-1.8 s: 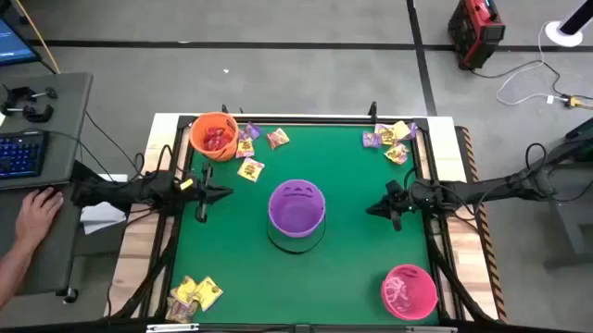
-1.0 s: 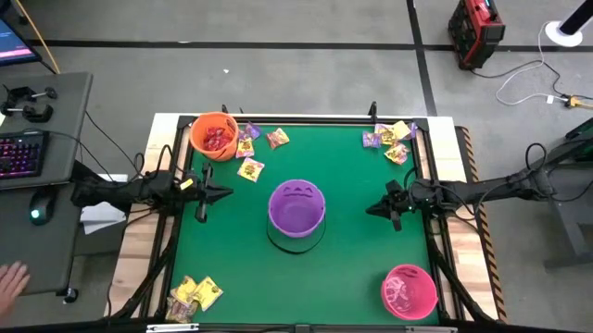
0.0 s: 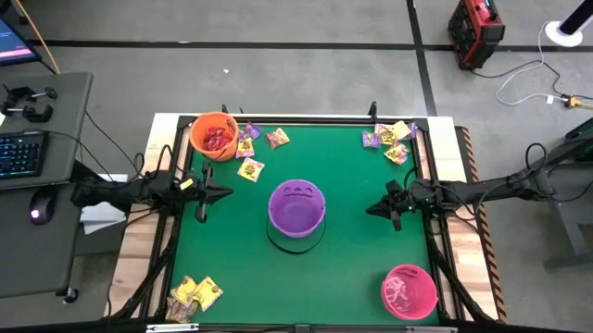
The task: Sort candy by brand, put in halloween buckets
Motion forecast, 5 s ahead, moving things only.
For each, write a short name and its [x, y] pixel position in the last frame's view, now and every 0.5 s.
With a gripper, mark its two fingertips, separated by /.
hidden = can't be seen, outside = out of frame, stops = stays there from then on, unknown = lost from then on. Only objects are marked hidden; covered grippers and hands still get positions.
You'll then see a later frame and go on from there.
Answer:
robot's right gripper: [366, 212]/[366, 212] [366, 212]/[366, 212] [366, 212]/[366, 212] [366, 212]/[366, 212] [366, 212]/[366, 212] [366, 212]/[366, 212] [382, 155]/[382, 155] [390, 138]/[391, 137] [397, 155]/[409, 148] [394, 154]/[407, 149] [401, 154]/[402, 154]

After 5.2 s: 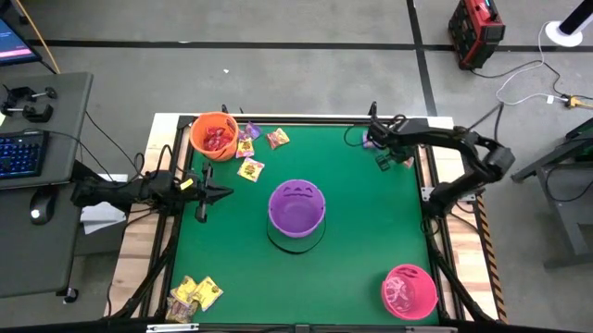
yellow candy packet: [403, 159] [372, 191] [386, 236] [400, 281] [400, 290] [397, 288] stops
robot's right gripper: [404, 156]/[404, 156] [374, 197]/[374, 197] [390, 251]/[390, 251] [402, 282]/[402, 282] [414, 277]/[415, 277] [400, 283]/[407, 280] [380, 165]/[390, 163] [385, 124]/[393, 126] [394, 138]/[401, 140] stops

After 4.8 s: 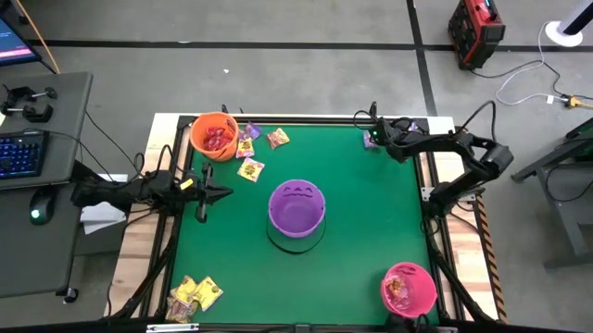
purple candy packet: [372, 140] [372, 141] [372, 141] [372, 141] [359, 151] [347, 161] stops
robot's right gripper: [392, 136]/[399, 138] [396, 138]/[397, 138] [390, 135]/[390, 135] [391, 139]/[391, 139] [377, 150]/[377, 150] [365, 153]/[365, 153] [363, 150]/[372, 148] [361, 152]/[373, 148] [365, 153]/[365, 152] [362, 156]/[362, 156] [367, 234]/[367, 234]

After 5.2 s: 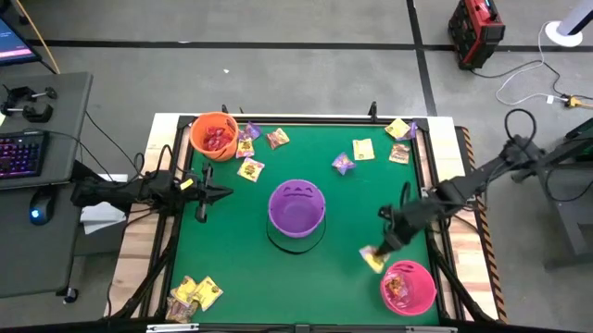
yellow candy packet: [373, 258] [391, 290] [401, 287] [402, 284] stops
pale yellow candy packet: [363, 149] [363, 149] [363, 149] [363, 149] [363, 149] [363, 149] [363, 149] [363, 149] [363, 149] hidden [361, 162]
robot's right gripper: [378, 256]/[378, 256] [392, 290]/[392, 290] [419, 281]/[419, 281] [423, 275]/[427, 273] [389, 242]/[398, 235] [381, 157]/[390, 155] [368, 144]/[376, 145] [367, 145]/[375, 146] [368, 149]/[376, 150] [371, 153]/[371, 153] [368, 158]/[368, 158]

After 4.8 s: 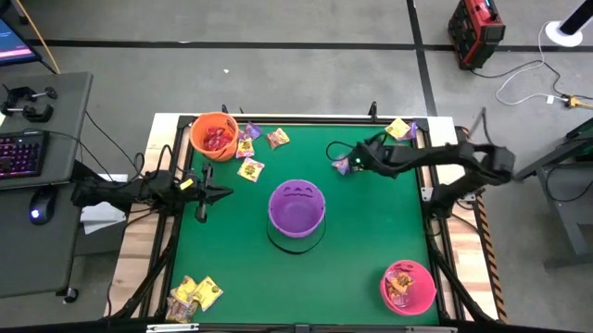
pale yellow candy packet: [360, 162] [361, 161] [361, 161] [361, 161] [361, 180] [364, 211] [385, 263] [403, 275] [407, 270] hidden [410, 281]
robot's right gripper: [368, 156]/[368, 156] [365, 157]/[366, 157] [357, 151]/[370, 150] [355, 151]/[368, 150] [362, 155]/[363, 155] [360, 219]/[361, 218] [375, 264]/[376, 263] [403, 284]/[404, 284] [417, 276]/[419, 275] [407, 268]/[413, 264] [381, 181]/[389, 180]

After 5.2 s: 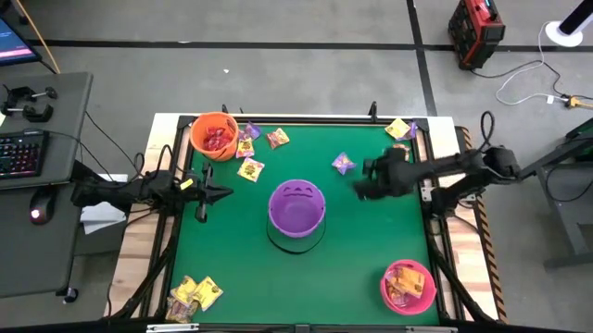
robot's right gripper: [388, 157]/[395, 158] [373, 138]/[380, 139] [390, 142]/[396, 145] [390, 138]/[395, 142] [391, 135]/[397, 139] [390, 130]/[395, 134] [393, 133]/[396, 135] [386, 138]/[386, 138] [360, 156]/[360, 156] [365, 149]/[365, 149] [373, 154]/[373, 154]

